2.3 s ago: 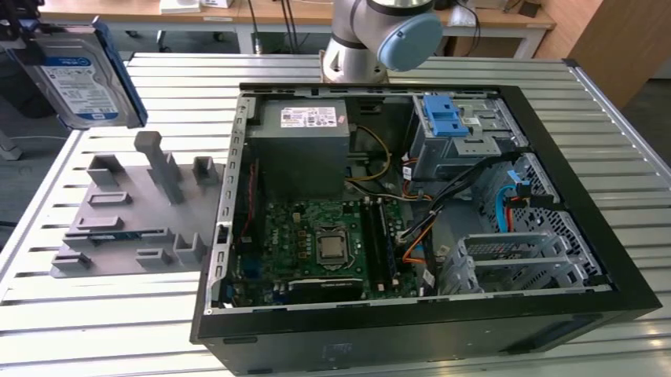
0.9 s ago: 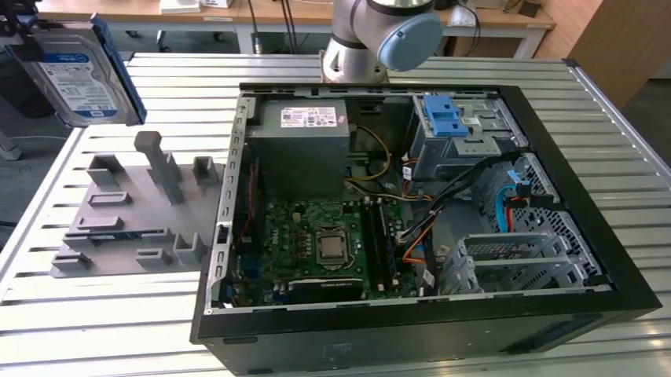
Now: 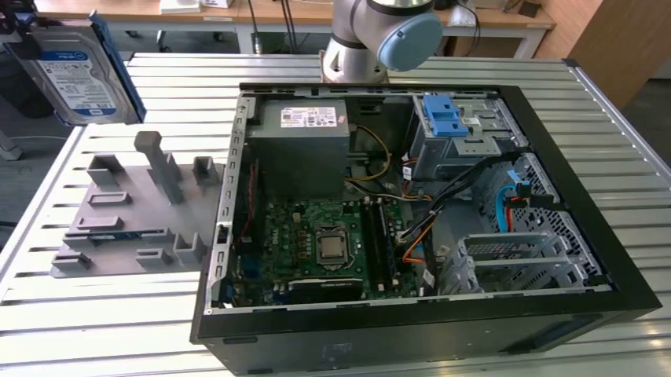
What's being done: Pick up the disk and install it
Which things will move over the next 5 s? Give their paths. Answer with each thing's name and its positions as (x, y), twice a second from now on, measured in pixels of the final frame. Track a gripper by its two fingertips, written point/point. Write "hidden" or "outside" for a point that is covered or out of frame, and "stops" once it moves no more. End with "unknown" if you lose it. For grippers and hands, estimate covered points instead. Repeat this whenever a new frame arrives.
hard disk in blue caddy: (78, 71) (77, 70) (76, 69) (75, 67) (74, 66) (73, 64) (72, 62) (71, 60) (69, 58) stops
gripper: (44, 51)/(35, 63) (44, 50)/(34, 62) (43, 48)/(34, 60) (42, 47)/(32, 59) (41, 45)/(31, 57) (39, 43)/(30, 55) (38, 41)/(28, 53) (37, 38)/(27, 50) (35, 35)/(25, 48) (33, 33)/(23, 45) (31, 30)/(21, 42)

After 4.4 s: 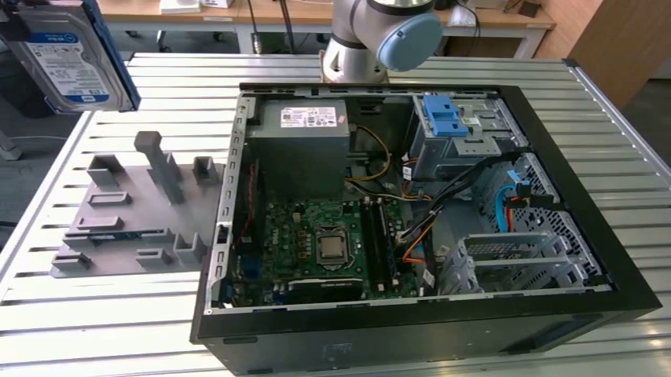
hard disk in blue caddy: (68, 55) (67, 53) (65, 51) (64, 49) (64, 48) (63, 46) (62, 45) (61, 43) (59, 39) (56, 34) (51, 28)
gripper: (34, 33)/(24, 45) (32, 30)/(22, 42) (31, 28)/(20, 40) (29, 26)/(19, 38) (29, 25)/(18, 37) (28, 24)/(17, 36) (26, 22)/(16, 34) (25, 20)/(14, 32) (23, 16)/(12, 28) (19, 10)/(8, 22) (15, 4)/(3, 15)

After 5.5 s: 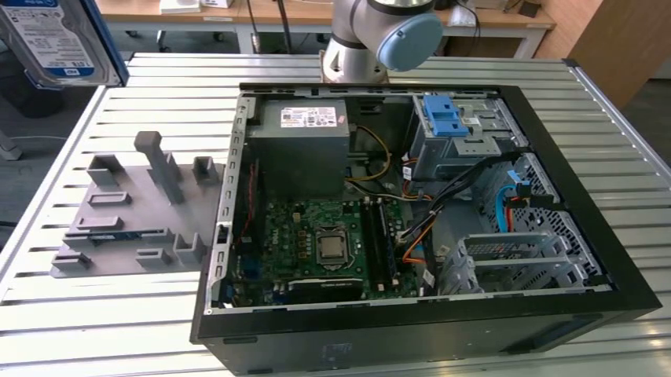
hard disk in blue caddy: (48, 23) (46, 18) (43, 13) (41, 10) (40, 11) (38, 15) (41, 18) (44, 21) (49, 22) (54, 23) (59, 24)
gripper: outside outside outside outside outside outside outside outside outside outside outside/(2, 8)

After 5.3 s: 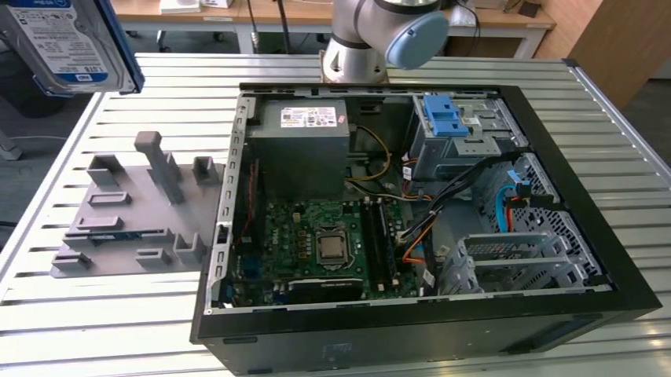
hard disk in blue caddy: (62, 25) (62, 28) (61, 31) (67, 31) (77, 31) (87, 32) (98, 32) (101, 32) (101, 33) (100, 35) (98, 38)
gripper: outside/(5, 9) outside/(6, 12) (17, 2)/(4, 15) (20, 3)/(7, 16) (35, 3)/(23, 16) (47, 3)/(35, 17) (59, 4)/(48, 17) (63, 4)/(52, 17) (63, 4)/(52, 17) (61, 6)/(50, 19) (58, 9)/(47, 22)

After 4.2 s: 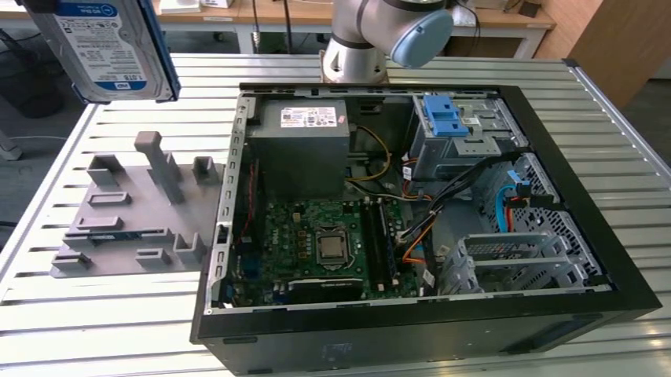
hard disk in blue caddy: (101, 34) (99, 37) (97, 40) (95, 43) (101, 44) (107, 46) (113, 47) (118, 48) (122, 49) (126, 49) (130, 50)
gripper: (62, 4)/(51, 17) (60, 7)/(49, 20) (57, 10)/(45, 24) (55, 14)/(43, 27) (58, 15)/(47, 29) (64, 16)/(53, 30) (71, 17)/(60, 31) (78, 18)/(67, 32) (82, 18)/(71, 33) (87, 19)/(76, 33) (91, 19)/(81, 33)

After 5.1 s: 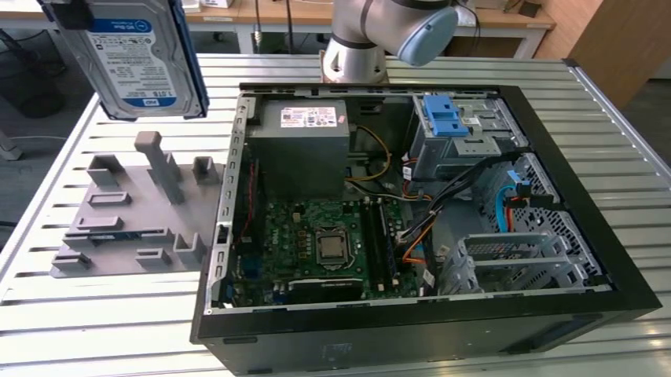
hard disk in blue caddy: (131, 50) (135, 50) (139, 51) (143, 51) (147, 53) (151, 55) (155, 57) (160, 58) (161, 60) stops
gripper: (92, 19)/(82, 33) (96, 19)/(87, 33) (101, 20)/(91, 34) (105, 20)/(95, 34) (109, 21)/(100, 35) (114, 21)/(106, 36) (119, 23)/(111, 37) (123, 24)/(115, 39) (124, 26)/(116, 41) stops

